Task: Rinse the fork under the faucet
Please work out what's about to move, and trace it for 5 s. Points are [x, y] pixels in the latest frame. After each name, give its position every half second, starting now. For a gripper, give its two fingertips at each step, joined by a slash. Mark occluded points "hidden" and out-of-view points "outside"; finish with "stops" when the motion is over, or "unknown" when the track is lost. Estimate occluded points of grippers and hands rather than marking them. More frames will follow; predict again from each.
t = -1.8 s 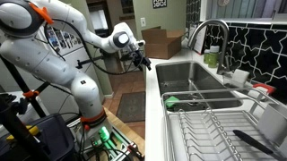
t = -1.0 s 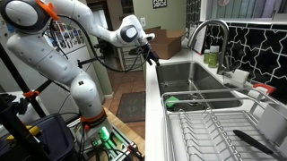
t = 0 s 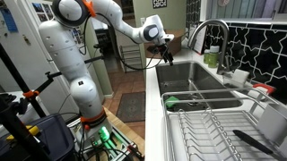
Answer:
gripper: [172, 65]/[167, 62] [170, 72]/[166, 67] [175, 79]/[173, 74] [178, 85]/[176, 80] [178, 88]/[176, 83] [179, 89]/[177, 85] [181, 91]/[179, 87] [181, 94]/[180, 91] [181, 94]/[180, 92] [181, 93]/[181, 93] [179, 88]/[179, 88]

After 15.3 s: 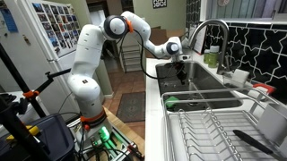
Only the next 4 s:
fork: [183, 85] [184, 85] [181, 85] [177, 85] [176, 85] [176, 86] stops
gripper: [184, 84]/[183, 84] [184, 84]/[184, 84] [183, 84]/[183, 84] [177, 84]/[177, 84] [176, 85]/[176, 85] [176, 86]/[176, 86] [176, 87]/[176, 86] [178, 87]/[175, 84] [179, 78]/[176, 74]

